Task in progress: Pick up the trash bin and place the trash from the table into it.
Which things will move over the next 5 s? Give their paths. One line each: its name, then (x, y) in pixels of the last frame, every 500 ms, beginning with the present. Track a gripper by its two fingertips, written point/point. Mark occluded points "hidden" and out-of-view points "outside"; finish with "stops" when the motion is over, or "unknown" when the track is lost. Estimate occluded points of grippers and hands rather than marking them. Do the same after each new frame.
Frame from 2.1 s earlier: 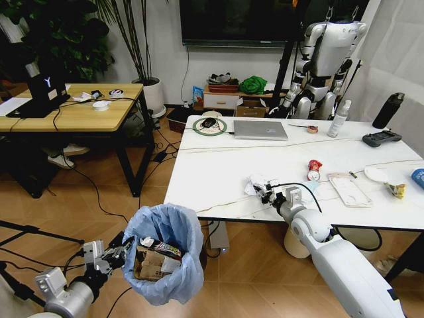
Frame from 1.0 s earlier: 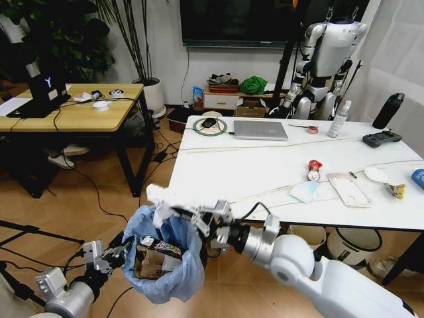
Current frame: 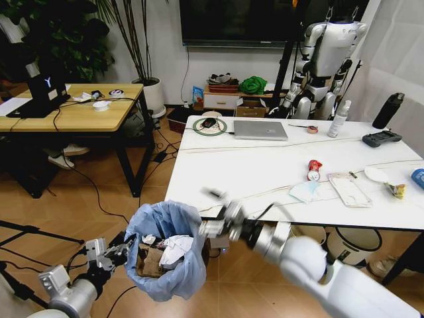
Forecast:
light blue face mask: (305, 191) (305, 191) (305, 191) (303, 191) (270, 198) (217, 211) (175, 222) (174, 226) (174, 235) (173, 245) (172, 252)
robot's right gripper: (206, 188)/(190, 209) (319, 164)/(296, 165) (320, 187)/(300, 184) (309, 188)/(300, 187) (299, 178)/(299, 178) (217, 167)/(217, 167) (175, 221)/(175, 221) (181, 213)/(174, 224) (194, 203)/(178, 230) (195, 197)/(177, 223) (262, 180)/(241, 191)

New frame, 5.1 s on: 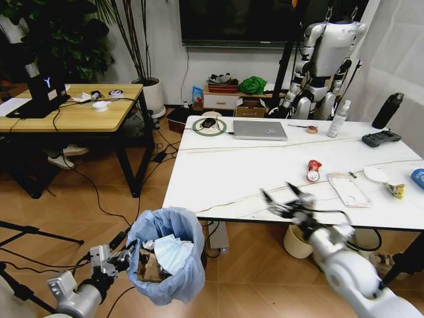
trash bin with blue liner: (166, 256) (172, 271) (177, 283) (180, 283) (180, 283) (182, 283) (184, 283) (184, 283) (181, 281) (176, 279) (172, 279)
crumpled white paper: (185, 250) (190, 266) (195, 279) (197, 278) (198, 278) (200, 278) (202, 278) (202, 277) (200, 276) (196, 272) (193, 272)
light blue face mask: (172, 254) (179, 273) (185, 287) (187, 286) (188, 286) (189, 286) (191, 286) (191, 286) (189, 284) (183, 281) (179, 281)
crushed red can: (314, 170) (314, 170) (313, 170) (307, 171) (295, 171) (284, 171) (271, 171) (255, 171) (244, 172) stops
flat white plastic package: (349, 190) (349, 190) (348, 190) (341, 191) (329, 190) (317, 191) (303, 190) (286, 190) (274, 191) stops
small black battery: (353, 175) (353, 175) (352, 175) (346, 176) (334, 175) (323, 175) (310, 175) (295, 175) (284, 175) stops
robot's left gripper: (134, 242)/(134, 242) (150, 263)/(150, 263) (148, 267)/(148, 267) (150, 268)/(150, 268) (151, 268)/(151, 268) (153, 268)/(153, 268) (154, 268)/(155, 268) (154, 268)/(154, 268) (153, 265)/(153, 265) (144, 265)/(144, 265) (139, 269)/(139, 269)
robot's right gripper: (286, 184)/(264, 191) (326, 222)/(301, 223) (328, 237)/(303, 236) (331, 241)/(306, 239) (330, 241)/(306, 239) (331, 239)/(307, 238) (332, 239)/(309, 238) (330, 238)/(307, 237) (341, 237)/(317, 238) (339, 193)/(314, 196) (301, 166)/(278, 168)

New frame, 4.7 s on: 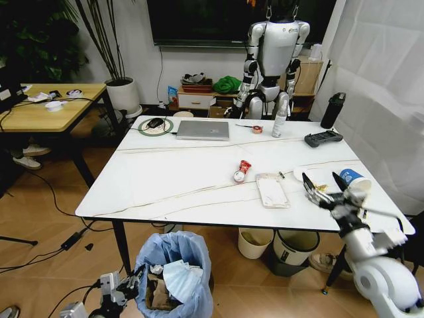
trash bin with blue liner: (174, 278) (172, 279) (170, 277) (170, 275) (170, 275) (169, 273) (169, 270) (168, 269) stops
crumpled white paper: (194, 271) (192, 271) (191, 268) (191, 267) (191, 266) (191, 264) (190, 262) hidden hidden hidden hidden
light blue face mask: (181, 280) (178, 281) (177, 279) (177, 277) (176, 276) (176, 274) (175, 269) (174, 267) (178, 267) (181, 267) (184, 267)
crushed red can: (242, 172) (242, 172) (242, 172) (242, 171) (244, 170) (244, 167) (219, 180) (161, 220) (164, 231) (168, 243) (171, 254)
robot's left gripper: (142, 266)/(142, 266) (137, 271)/(137, 271) (138, 268)/(138, 268) (136, 266)/(136, 266) (136, 266)/(136, 266) (136, 264)/(136, 264) (136, 259)/(136, 259) (135, 256)/(135, 256) (136, 255)/(136, 255) stops
robot's right gripper: (331, 173)/(305, 175) (281, 160)/(260, 160) (248, 167)/(229, 167) (250, 173)/(232, 175) (245, 177)/(237, 177) (248, 174)/(240, 175) (228, 176)/(220, 178) (169, 231)/(161, 241) (185, 238)/(170, 256) (251, 191)/(230, 199) (282, 192)/(261, 200)

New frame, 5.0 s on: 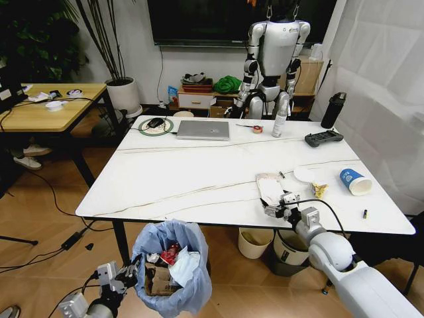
flat white plastic package: (272, 191) (271, 190) (254, 182) (234, 172) (204, 207) (174, 242) (175, 250) (176, 251) (177, 257) (177, 260) (177, 261)
robot's left gripper: (139, 256)/(139, 256) (138, 255)/(138, 255) (138, 255)/(138, 255) (137, 256)/(138, 256) (134, 253)/(134, 253) (138, 256)/(138, 256) (137, 255)/(137, 255) (138, 257)/(138, 257) (142, 265)/(142, 265) (140, 261)/(140, 261) (138, 262)/(138, 262)
robot's right gripper: (282, 192)/(261, 200) (282, 196)/(271, 200) (274, 198)/(274, 198) (242, 181)/(242, 181) (190, 240)/(190, 240) (190, 248)/(190, 248) (194, 242)/(186, 254) (215, 213)/(196, 236) (224, 209)/(204, 230) (248, 187)/(228, 197) (293, 166)/(273, 168)

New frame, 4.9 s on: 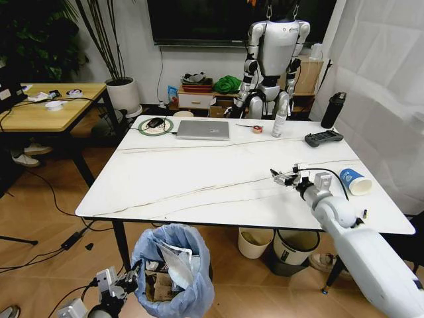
trash bin with blue liner: (173, 272) (172, 271) (172, 271) (172, 270) (171, 269) (170, 268) (170, 267) (171, 269) (176, 274) (179, 280) (180, 281)
light blue face mask: (182, 272) (181, 272) (181, 271) (181, 270) (180, 269) (180, 267) (179, 266) (180, 269) (184, 277) (187, 283) (189, 285)
flat white plastic package: (177, 261) (176, 261) (176, 260) (176, 259) (175, 258) (174, 256) (174, 254) (175, 257) (180, 265) (184, 272) (186, 274)
small black battery: (282, 175) (282, 175) (282, 175) (275, 175) (242, 177) (198, 192) hidden hidden hidden hidden hidden
robot's left gripper: (139, 262)/(139, 262) (137, 262)/(137, 261) (137, 261)/(137, 261) (137, 260)/(137, 260) (137, 259)/(137, 259) (136, 257)/(136, 257) (135, 255)/(135, 255) (135, 257)/(135, 257) (142, 261)/(142, 261) (147, 265)/(148, 265) (152, 268)/(152, 268)
robot's right gripper: (293, 168)/(273, 171) (285, 166)/(266, 168) (289, 175)/(275, 177) (286, 179)/(282, 179) (279, 179)/(278, 179) (203, 195)/(203, 195) (175, 229)/(175, 229) (186, 215)/(179, 224) (287, 190)/(267, 198) (317, 226)/(293, 230) (319, 234)/(295, 236)

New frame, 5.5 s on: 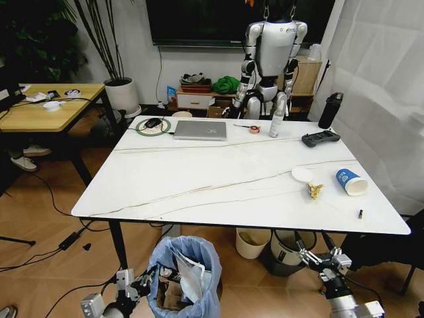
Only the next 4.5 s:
robot's right gripper: (321, 232)/(298, 233) (322, 230)/(300, 231) (323, 231)/(301, 232) (324, 230)/(302, 231) (326, 230)/(303, 231) (326, 228)/(303, 230) (334, 220)/(310, 221) (331, 203)/(307, 198) (314, 211)/(291, 209) (310, 215)/(295, 215)

